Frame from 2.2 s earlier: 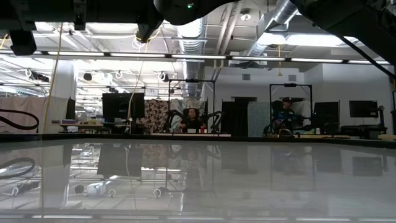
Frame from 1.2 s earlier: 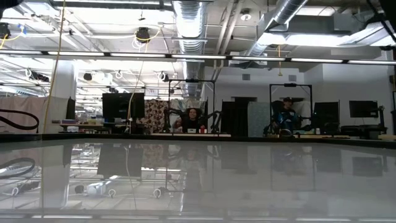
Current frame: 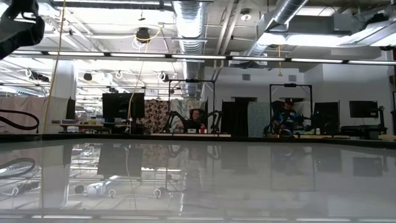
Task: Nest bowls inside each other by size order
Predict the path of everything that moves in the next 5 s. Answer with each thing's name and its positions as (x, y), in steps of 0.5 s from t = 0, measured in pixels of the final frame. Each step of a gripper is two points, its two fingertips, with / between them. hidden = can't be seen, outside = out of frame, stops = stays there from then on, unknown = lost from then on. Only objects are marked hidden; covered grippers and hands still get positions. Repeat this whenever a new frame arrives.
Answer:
robot's left gripper: outside outside outside outside outside (66, 12)/(66, 12) (77, 41)/(77, 41) (78, 53)/(78, 53) (49, 19)/(49, 19) outside (62, 16)/(62, 16)
robot's right gripper: outside outside outside outside outside (332, 8)/(317, 25) (321, 29)/(311, 42) (320, 44)/(310, 56) (320, 44)/(310, 56) (320, 43)/(310, 56) (317, 47)/(308, 57)

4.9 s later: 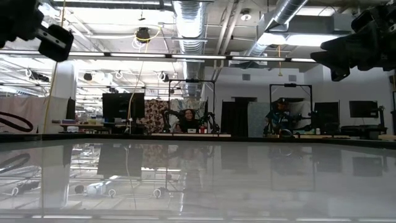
robot's left gripper: (57, 8)/(57, 8) (78, 38)/(78, 38) (95, 54)/(95, 54) (104, 59)/(104, 59) stops

